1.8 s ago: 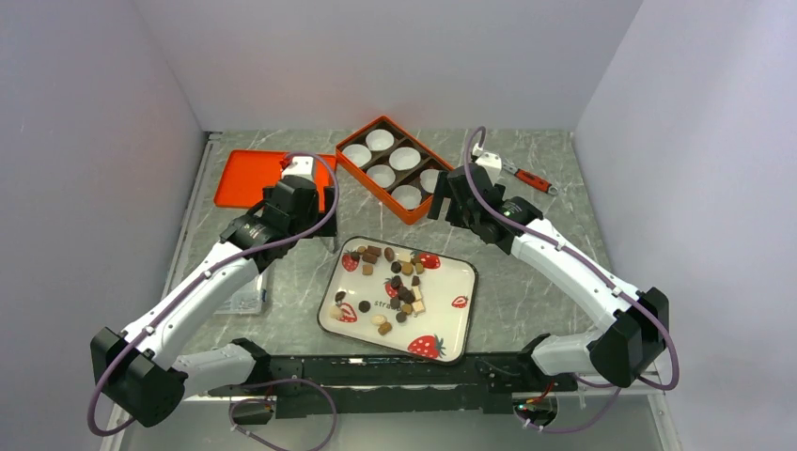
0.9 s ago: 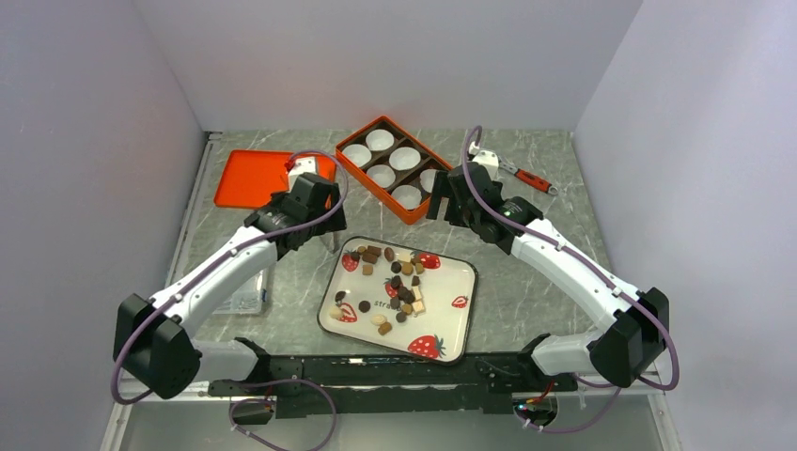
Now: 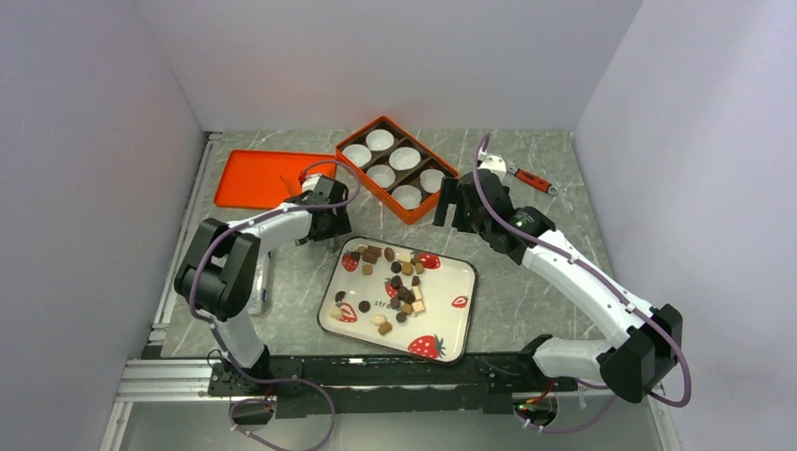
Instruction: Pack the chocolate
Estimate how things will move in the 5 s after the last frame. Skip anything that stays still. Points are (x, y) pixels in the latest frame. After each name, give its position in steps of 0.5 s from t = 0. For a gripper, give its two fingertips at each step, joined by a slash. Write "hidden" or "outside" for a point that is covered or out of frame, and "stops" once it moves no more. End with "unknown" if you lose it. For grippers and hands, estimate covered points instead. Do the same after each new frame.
metal tongs: (314, 213) (314, 213) (310, 207) (304, 199) (303, 196) (321, 222) (336, 258) (343, 283) (350, 293) (356, 297) (359, 296)
robot's left gripper: (307, 239)/(339, 231) (309, 232)/(339, 224) (311, 228)/(330, 223) (304, 211)/(322, 207) (300, 212)/(318, 210) (313, 227)/(330, 230) (321, 266)/(335, 272) (327, 293)/(337, 302) (334, 300)/(344, 309) (339, 301)/(349, 309) (343, 301)/(352, 309)

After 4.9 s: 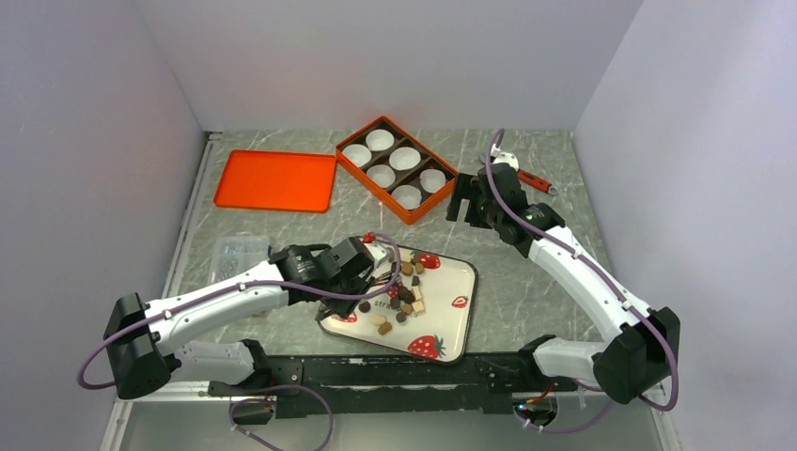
metal tongs: (359, 297) (361, 293) (362, 289) (357, 281) (354, 245) (362, 184) (362, 163) (364, 158) (364, 154) (361, 149) (360, 164)
dark oval chocolate: (396, 282) (395, 278) (394, 271) (390, 260) hidden hidden hidden hidden (379, 145) stops
robot's left gripper: (342, 302)/(352, 309) (346, 298)/(355, 307) (349, 297)/(356, 304) (340, 292)/(348, 298) (342, 260)/(350, 265) (350, 199)/(359, 202) (351, 169)/(359, 172) (358, 162)/(366, 164) (354, 162)/(365, 165) (353, 160)/(364, 164) (345, 170)/(357, 174)

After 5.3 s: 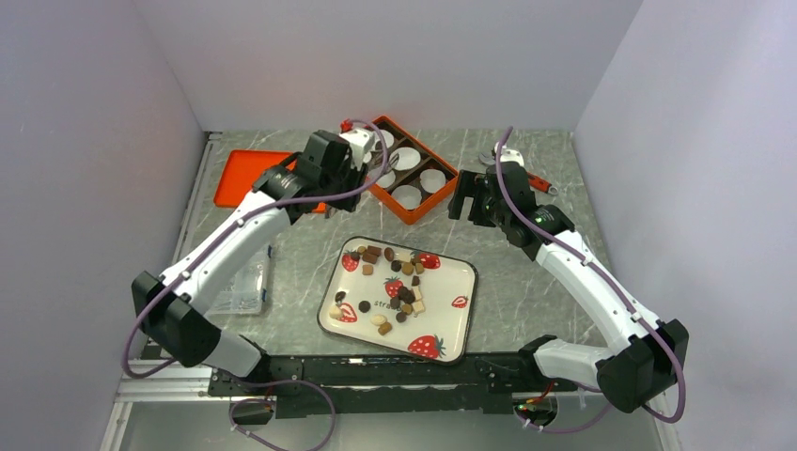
metal tongs: (361, 182) (346, 241) (341, 271) (342, 275) (344, 277) (344, 277) (346, 276) (347, 275) (346, 271) (345, 258) (349, 217)
brown chocolate piece: (369, 258) (369, 258) (369, 258) (369, 258) (369, 258) (369, 258) (370, 258) (372, 256) (371, 250) (369, 242) hidden
robot's left gripper: (346, 193)/(359, 199) (338, 246)/(350, 253) (329, 277)/(341, 284) (327, 284)/(341, 290) (328, 284)/(343, 292) (327, 284)/(342, 291) (331, 283)/(345, 291) (334, 283)/(345, 289) (334, 278)/(345, 284) (337, 267)/(348, 273) (339, 226)/(351, 231)

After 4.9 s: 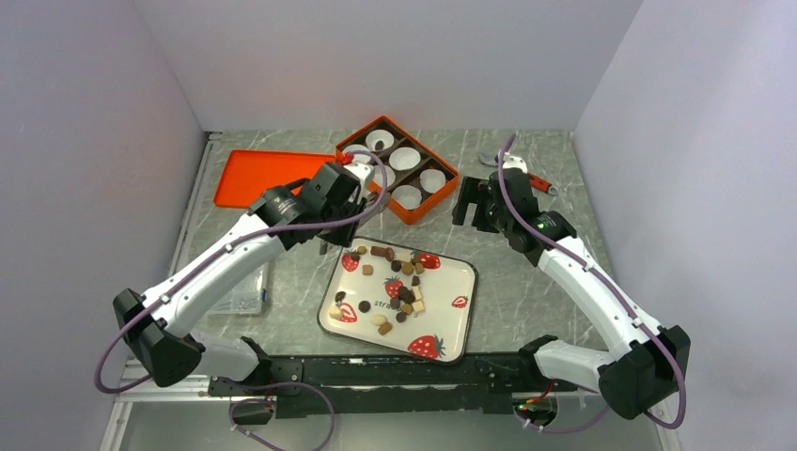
metal tongs: (349, 222) (352, 175) (346, 160) (347, 163) (347, 159) (345, 157) (351, 203) (350, 253) (358, 265) (361, 269) (362, 270)
robot's left gripper: (340, 231)/(352, 236) (335, 186)/(347, 189) (333, 167)/(344, 169) (337, 171)/(348, 174) (335, 166)/(347, 169) (329, 169)/(342, 172) (336, 217)/(349, 222) (337, 265)/(349, 271) (344, 277)/(356, 284) (350, 278)/(362, 285) (351, 279)/(362, 286)

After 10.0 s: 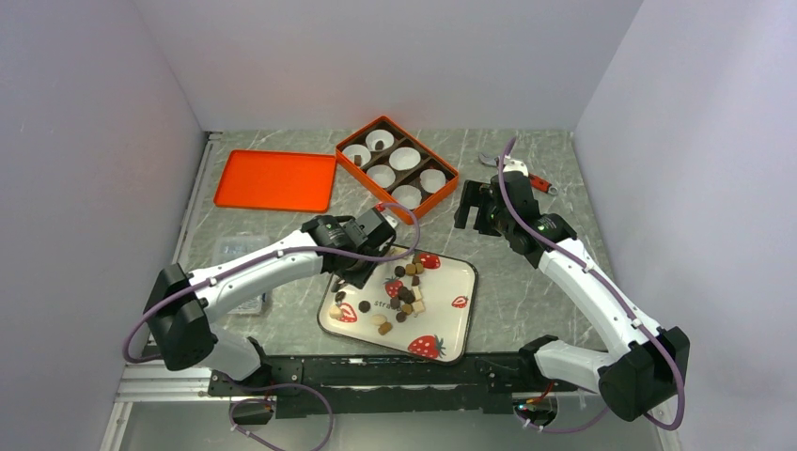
metal tongs: (366, 264) (364, 264) (358, 252) (368, 208) (378, 168) (391, 162) (392, 164) (388, 156) (373, 178) (356, 229) (347, 259)
robot's left gripper: (348, 274)/(359, 281) (349, 275)/(358, 280) (343, 261)/(352, 266) (345, 219)/(354, 223) (365, 178)/(373, 182) (382, 171)/(389, 174) (378, 172)/(389, 177) (375, 167)/(387, 172) (355, 185)/(368, 190) (342, 241)/(356, 249) (328, 270)/(342, 278)

